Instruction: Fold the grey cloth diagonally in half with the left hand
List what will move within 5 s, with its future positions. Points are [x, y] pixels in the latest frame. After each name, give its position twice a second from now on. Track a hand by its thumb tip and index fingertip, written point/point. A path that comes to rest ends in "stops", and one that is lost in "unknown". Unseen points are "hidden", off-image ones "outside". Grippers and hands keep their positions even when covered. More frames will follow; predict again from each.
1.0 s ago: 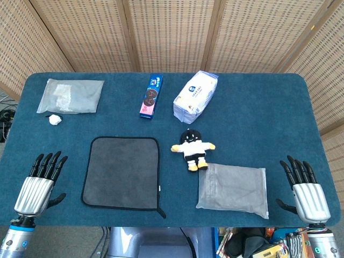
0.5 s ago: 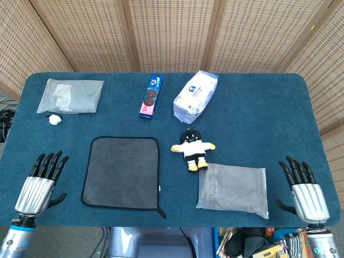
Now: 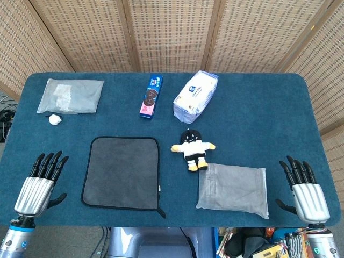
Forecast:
left robot hand: [66, 194]/[68, 157] [68, 195]/[71, 158] [69, 195]/[75, 160] [62, 199]/[70, 179] [70, 204]/[80, 185] [77, 205]/[88, 186] [83, 207]/[93, 188] [85, 205]/[95, 190] [87, 203]/[92, 192] [87, 202]/[93, 192] [89, 199]/[94, 190]
right robot hand: [276, 200]/[280, 161] [276, 200]/[280, 162] [277, 200]/[281, 161] [277, 199]/[282, 161] [278, 198]/[284, 160] [279, 198]/[286, 160] stops

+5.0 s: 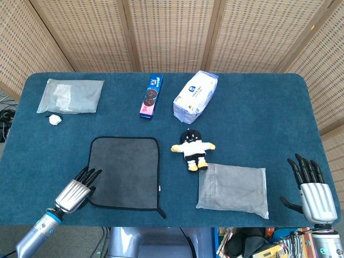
grey cloth with green underside: [123, 173] [125, 172] [128, 170] [131, 168] [133, 166] [135, 164] stops
left robot hand: [89, 199]/[94, 190] [97, 187]/[101, 180] [108, 174]/[112, 167] [122, 163]/[125, 156] [133, 153]/[136, 147] [145, 148]/[148, 142] [151, 146]/[154, 140] [153, 145]/[156, 137] [148, 145]/[155, 129] [133, 150]/[143, 126] [93, 182]/[100, 149]

